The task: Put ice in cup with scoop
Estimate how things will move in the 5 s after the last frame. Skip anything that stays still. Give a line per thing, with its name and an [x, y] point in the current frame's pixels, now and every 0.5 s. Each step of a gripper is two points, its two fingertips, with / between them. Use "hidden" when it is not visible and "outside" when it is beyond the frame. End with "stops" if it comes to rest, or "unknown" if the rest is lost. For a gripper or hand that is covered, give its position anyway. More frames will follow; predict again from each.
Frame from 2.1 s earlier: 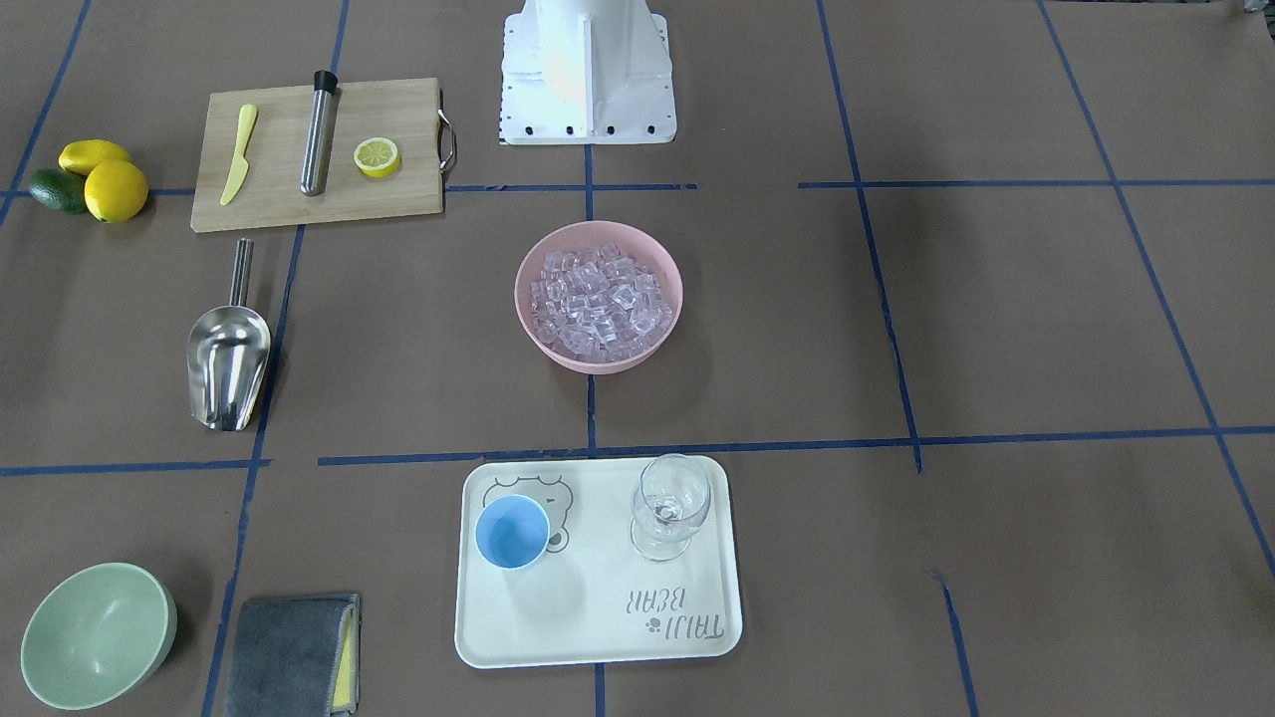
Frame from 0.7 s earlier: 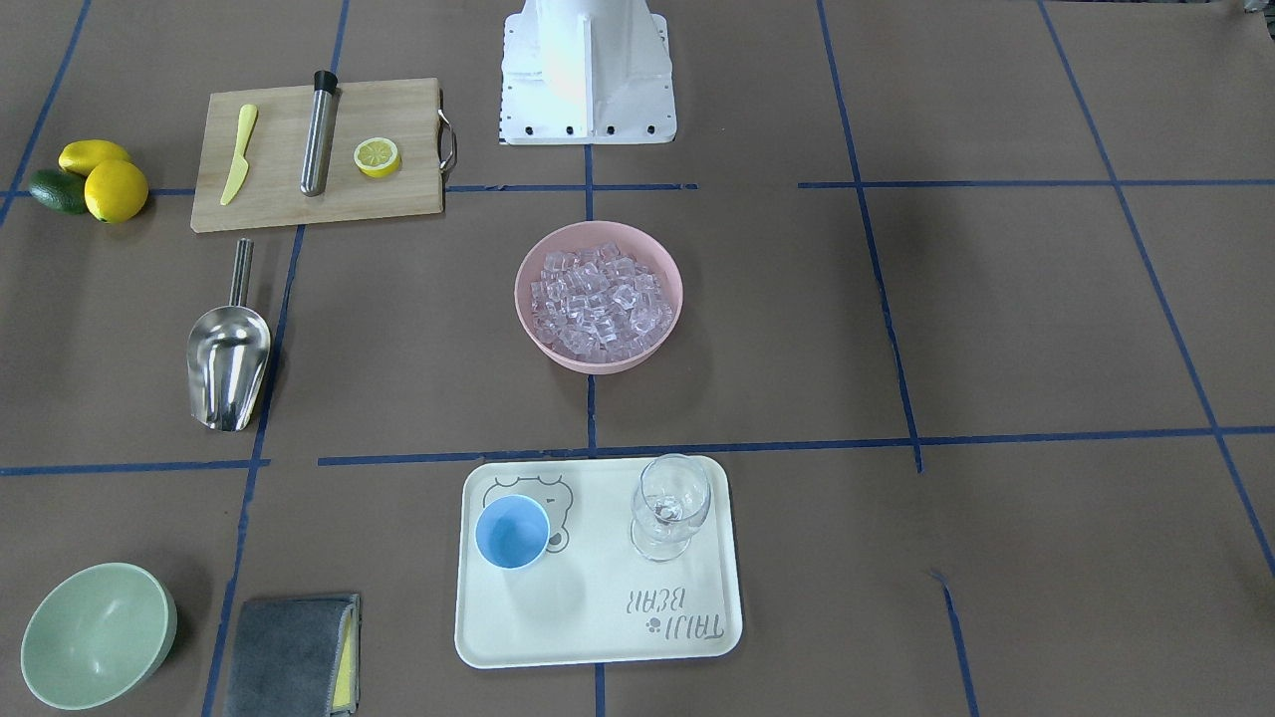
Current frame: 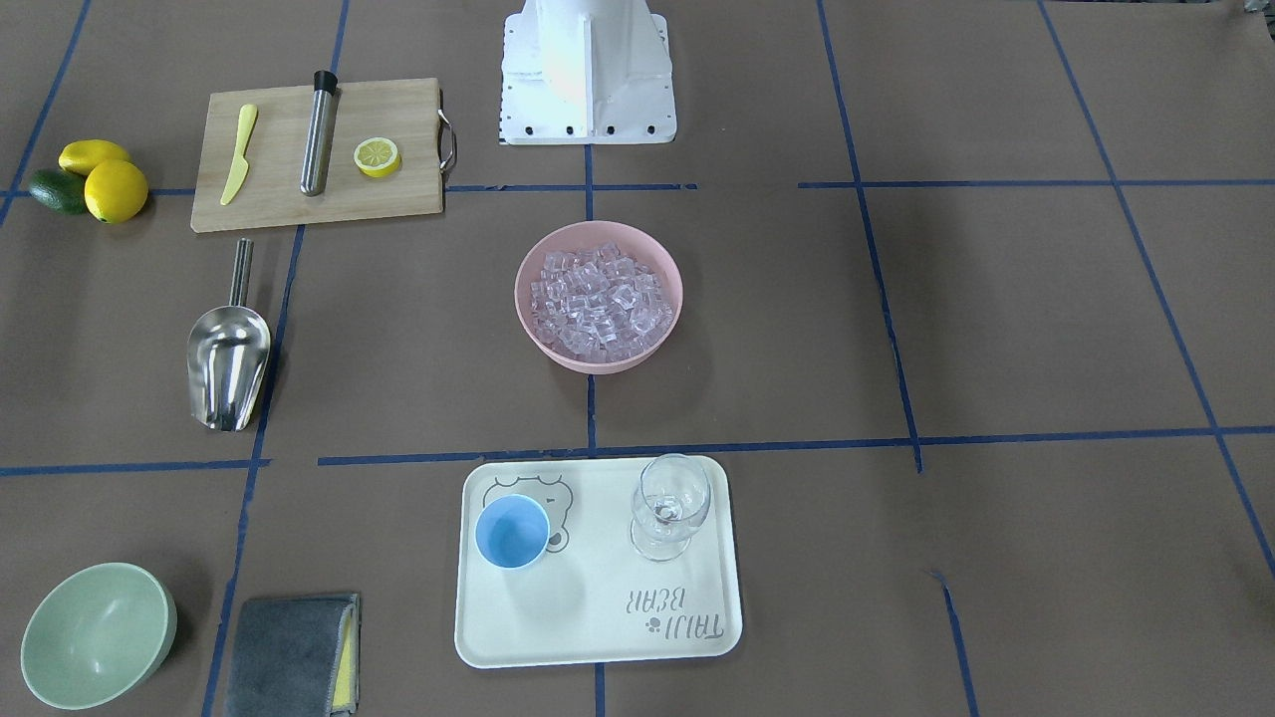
robot's left gripper: outside [1143, 361]/[1074, 304] [911, 362]/[870, 300] [751, 335]/[729, 276] [715, 344]/[703, 287] [702, 347]/[691, 291] [686, 346]/[676, 288] stops
robot's right gripper: outside outside outside outside outside outside outside outside [93, 268]/[11, 283] [207, 263]/[134, 269] [273, 263]/[203, 266]

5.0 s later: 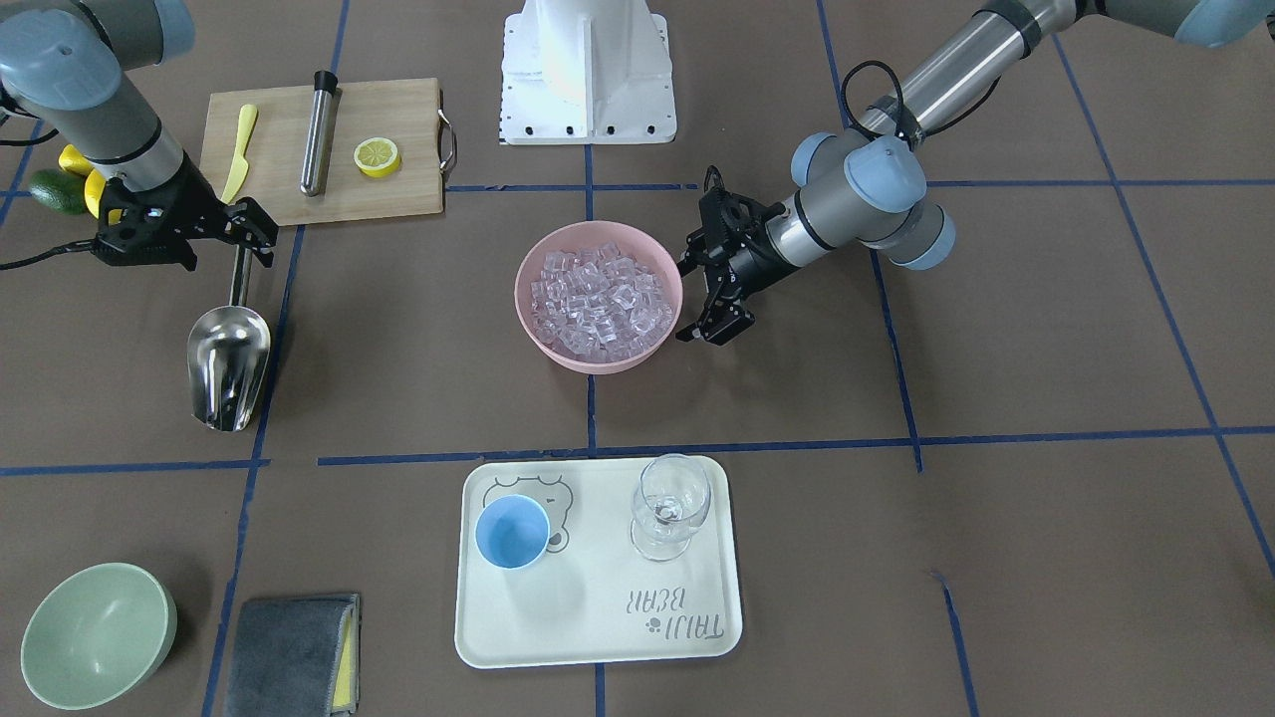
metal scoop: [229, 351] [232, 350] [235, 349] [243, 346] [275, 331] [328, 294] [382, 258] [436, 224] [506, 233] [518, 232] [527, 230]
robot's right gripper: [273, 263]/[203, 266] [279, 268]/[220, 271] [262, 271]/[246, 272] [265, 267]/[249, 268] [268, 256]/[252, 262] [248, 256]/[234, 268] [293, 214]/[280, 227] [338, 151]/[325, 164] [418, 151]/[407, 163] [443, 145]/[432, 156] [445, 143]/[434, 154]

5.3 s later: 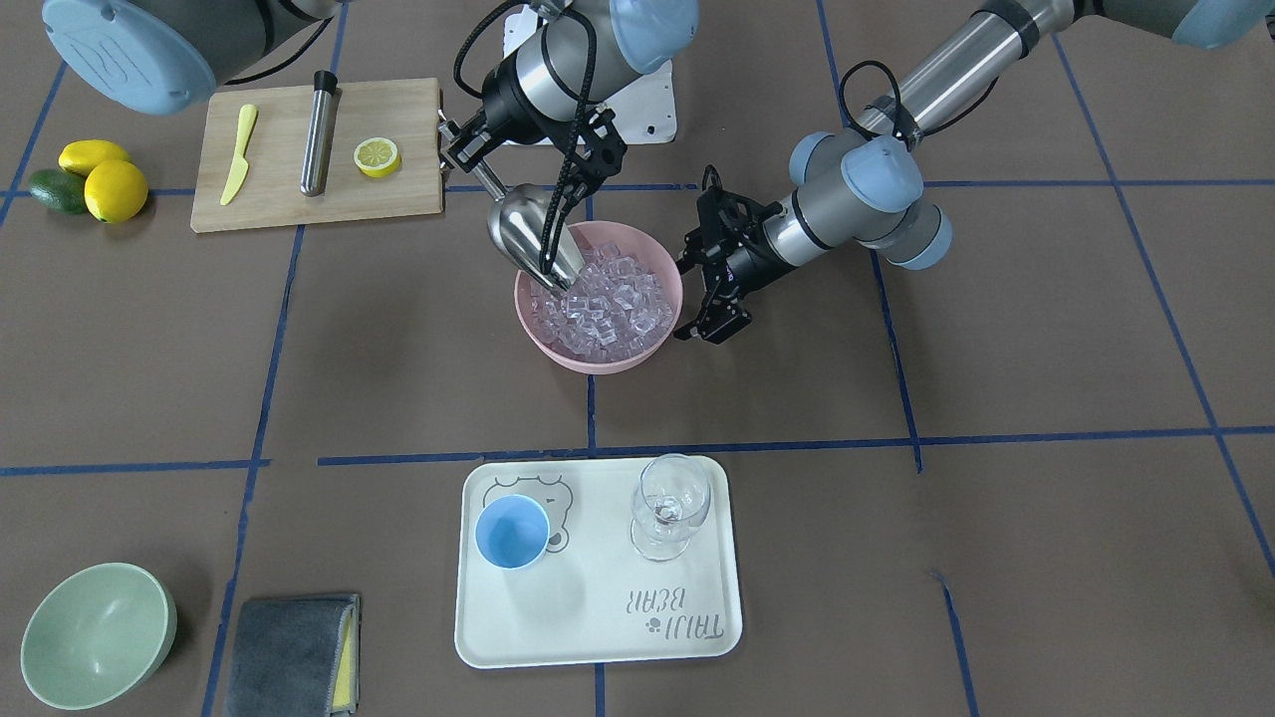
metal scoop: [532, 229] [550, 245] [569, 261] [578, 274] [576, 278] [571, 271] [562, 269] [551, 270] [540, 271] [498, 325] [462, 378]
portion of clear ice cubes: [608, 303] [616, 305] [624, 308] [631, 309] [632, 305] [622, 294] [609, 292] [594, 293] [579, 295] [534, 352] [495, 408]
robot's right gripper: [459, 150]/[449, 161] [484, 182]/[475, 194] [501, 203]/[492, 214] [495, 219]/[487, 230] [491, 238]/[483, 248] [481, 235]/[473, 246] [485, 221]/[476, 232] [475, 218]/[466, 229] [441, 230]/[428, 241] [402, 257]/[387, 267] [395, 298]/[378, 308]

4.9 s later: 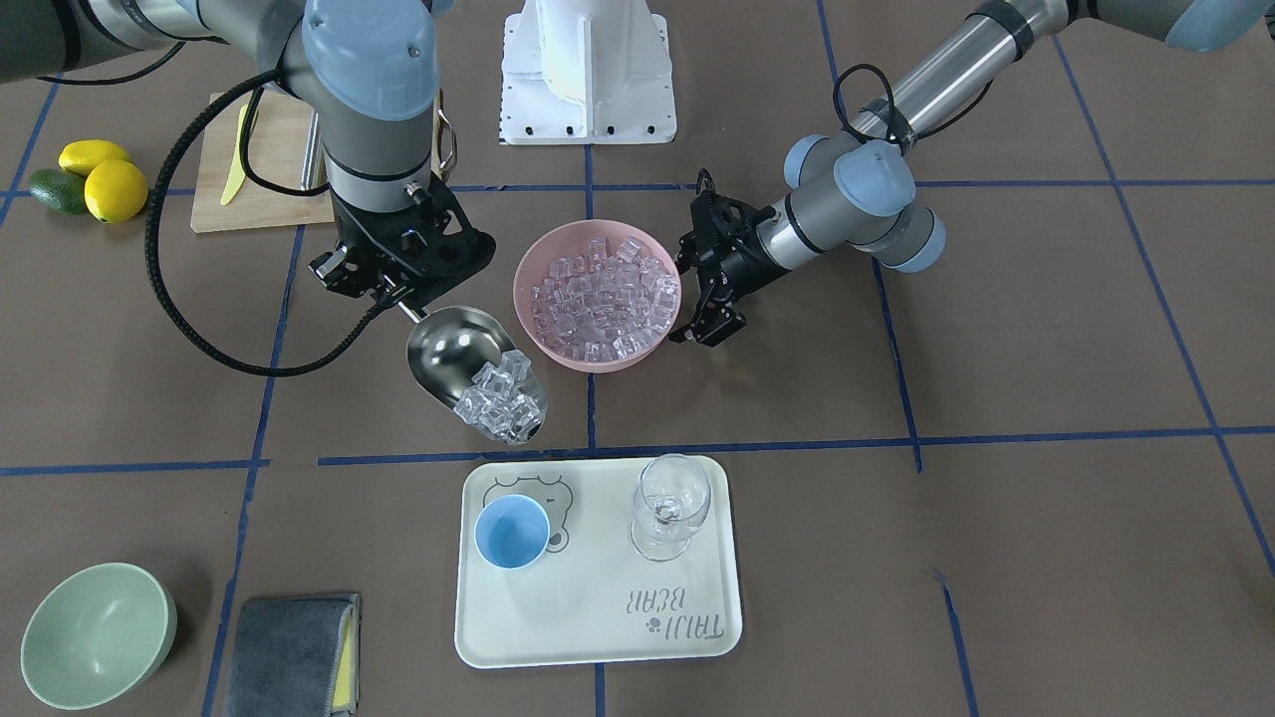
metal scoop: [466, 366] [452, 406] [438, 444] [434, 442] [430, 441] [431, 444] [436, 450] [436, 450] [436, 450] [429, 448] [367, 433]
portion of clear ice cubes: [500, 396] [482, 437] [464, 476] [463, 475] [461, 474] [472, 485] [492, 503] [502, 513] [513, 522] [522, 530] [522, 530]
robot's right gripper: [395, 285]/[378, 295] [386, 327]/[369, 337] [367, 343]/[349, 352] [352, 329]/[334, 340] [348, 326]/[330, 337] [343, 328]/[325, 340] [349, 335]/[330, 348] [348, 336]/[330, 348] [348, 335]/[330, 348] [347, 335]/[329, 348] [333, 326]/[313, 338]

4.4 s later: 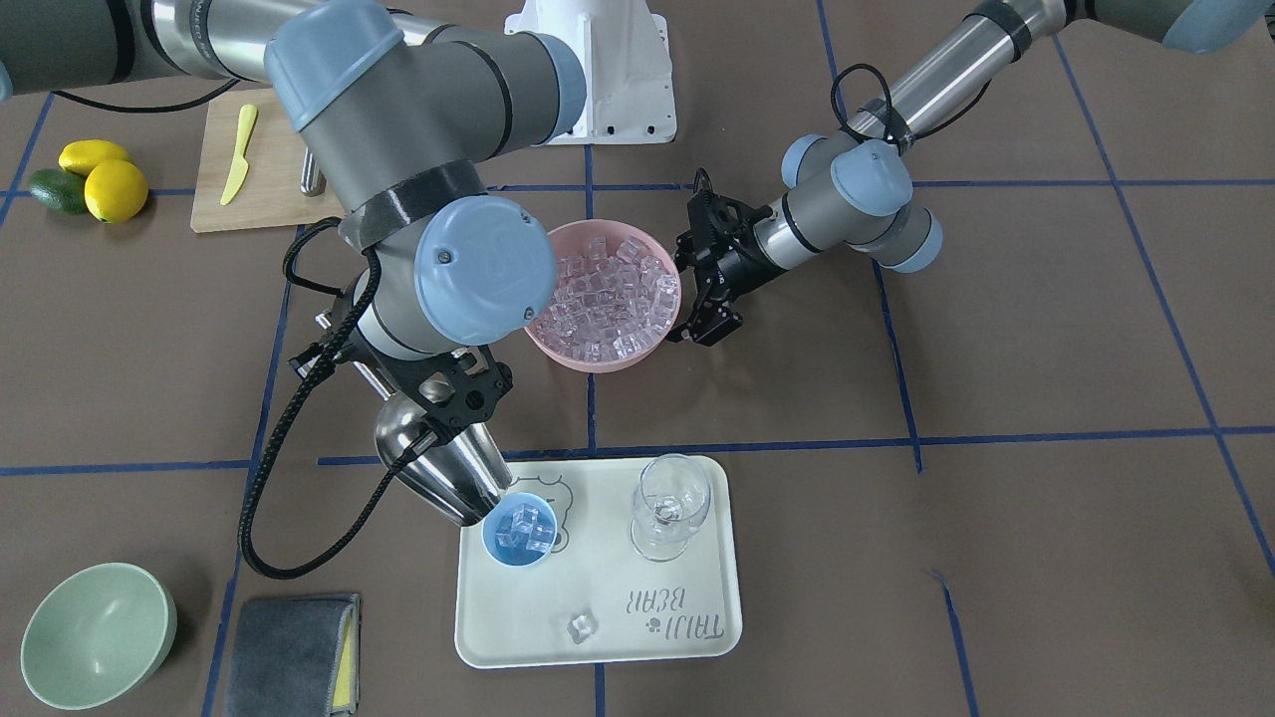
metal scoop: [436, 450] [374, 435] [315, 413] [264, 381] [212, 349] [204, 331] [225, 328] stops
robot's left gripper: [667, 342]/[658, 284] [667, 341]/[658, 284] [667, 341]/[658, 284] [667, 341]/[658, 284] [666, 340]/[657, 283] [665, 339]/[656, 282] [662, 337]/[654, 280] [661, 340]/[652, 284] [662, 340]/[653, 284] [681, 348]/[669, 291] [782, 392]/[755, 334]
robot's right gripper: [347, 335]/[329, 348] [340, 328]/[320, 340] [244, 279]/[222, 288] [190, 222]/[168, 225] [207, 248]/[188, 249] [237, 239]/[220, 239] [249, 241]/[232, 241] [257, 247]/[239, 246] [287, 249]/[217, 248] [213, 281]/[131, 287] [3, 286]/outside

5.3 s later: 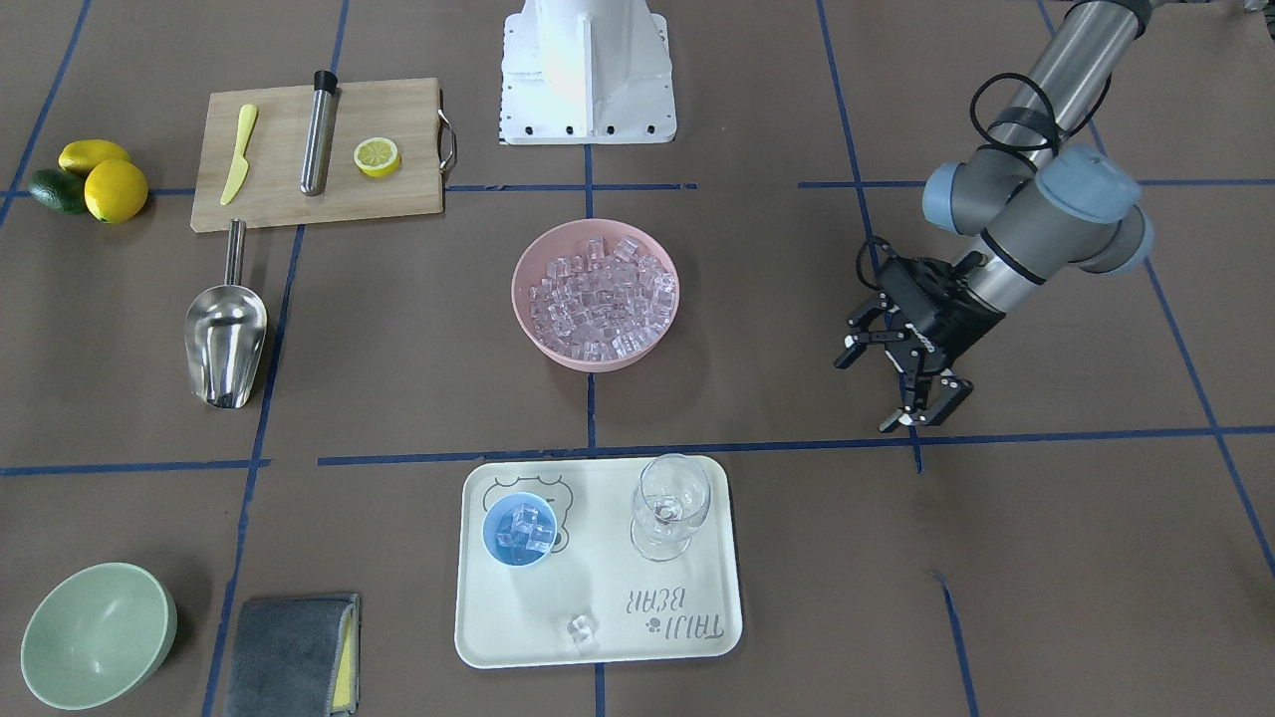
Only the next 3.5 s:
robot's left gripper: [886, 432]/[844, 374] [1147, 452]/[1070, 394] outside outside outside outside outside outside

